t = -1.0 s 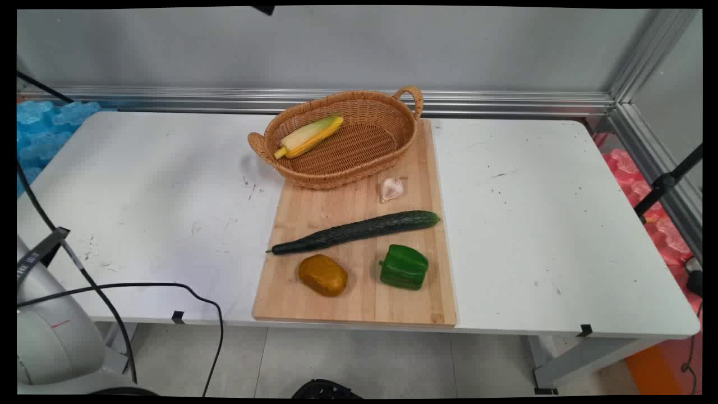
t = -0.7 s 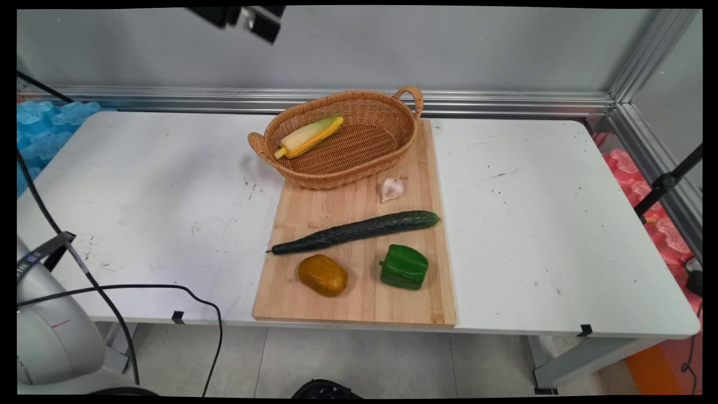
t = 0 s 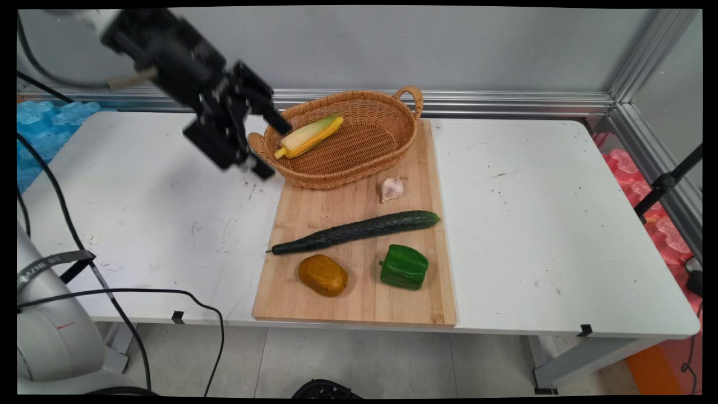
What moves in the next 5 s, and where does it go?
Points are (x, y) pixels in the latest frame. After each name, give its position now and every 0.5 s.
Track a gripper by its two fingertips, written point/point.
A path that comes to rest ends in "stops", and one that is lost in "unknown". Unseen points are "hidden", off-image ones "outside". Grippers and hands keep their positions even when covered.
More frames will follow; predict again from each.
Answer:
brown potato: (323, 275) (323, 275) (323, 275) (323, 275) (323, 275) (320, 259) (319, 217) (329, 158) (342, 106) (358, 89) (366, 99)
black robot gripper: (270, 176)/(288, 131) (269, 238)/(295, 191) (283, 272)/(312, 228) (297, 286)/(327, 245) (314, 290)/(335, 260) (312, 276)/(328, 247) (312, 235)/(324, 206) (327, 173)/(329, 147) (343, 119)/(338, 96) (361, 100)/(355, 79) (369, 109)/(362, 89)

